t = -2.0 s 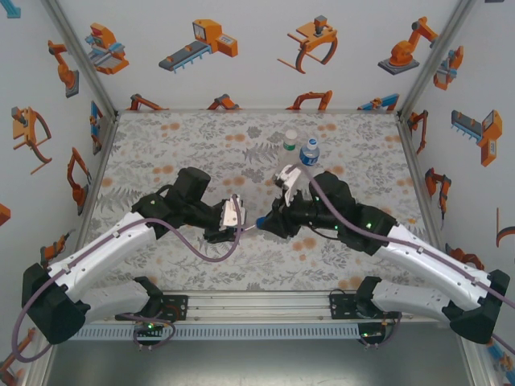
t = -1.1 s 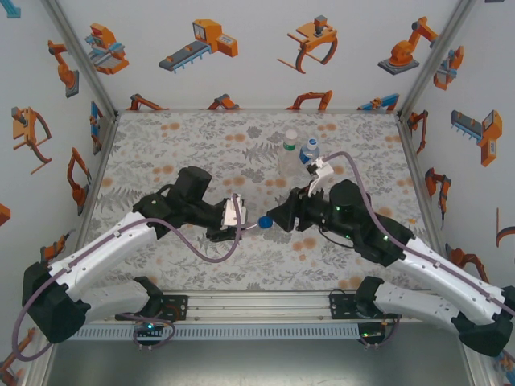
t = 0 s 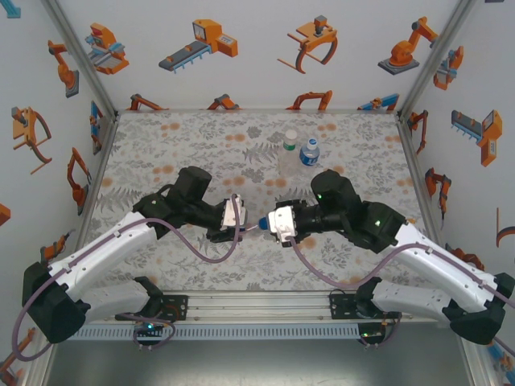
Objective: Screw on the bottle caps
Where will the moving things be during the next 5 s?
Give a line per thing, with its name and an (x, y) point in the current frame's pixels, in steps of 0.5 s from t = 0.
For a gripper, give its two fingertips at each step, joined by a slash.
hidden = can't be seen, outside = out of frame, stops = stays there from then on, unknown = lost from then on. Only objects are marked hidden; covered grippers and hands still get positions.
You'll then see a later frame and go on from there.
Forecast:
robot's right gripper: (264, 235)/(261, 218) (261, 233)/(259, 219) (258, 225)/(259, 213) (268, 200)/(275, 202) (267, 195)/(278, 194) (264, 230)/(265, 210) (262, 235)/(260, 219) (261, 233)/(259, 218) (260, 232)/(258, 220) (256, 219)/(260, 209) (268, 204)/(275, 207)

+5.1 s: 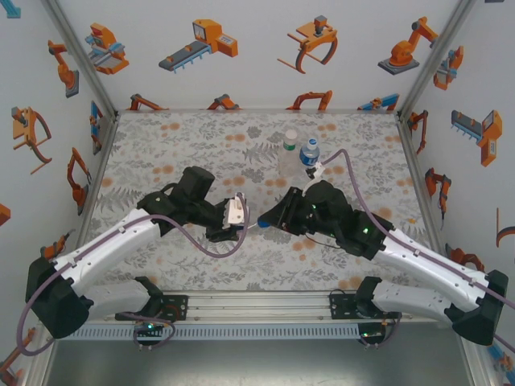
clear bottle with blue cap: (243, 221) (257, 211) (273, 195) (272, 178) (268, 166) stops
robot's left gripper: (249, 222)/(247, 236) (251, 209)/(248, 242) (250, 206)/(248, 238) (249, 205)/(248, 237) (250, 205)/(249, 237) (250, 206)/(249, 237) (246, 197)/(248, 228) (221, 166)/(237, 189) (180, 173)/(205, 183) (159, 180)/(185, 183) (155, 184)/(180, 185)
robot's right gripper: (268, 203)/(275, 207) (269, 188)/(277, 191) (276, 161)/(286, 162) (266, 140)/(275, 137) (259, 136)/(268, 134) (256, 136)/(268, 133) (266, 123)/(281, 119) (308, 161)/(339, 157) (339, 187)/(368, 187) (351, 176)/(378, 180) (349, 180)/(375, 184)

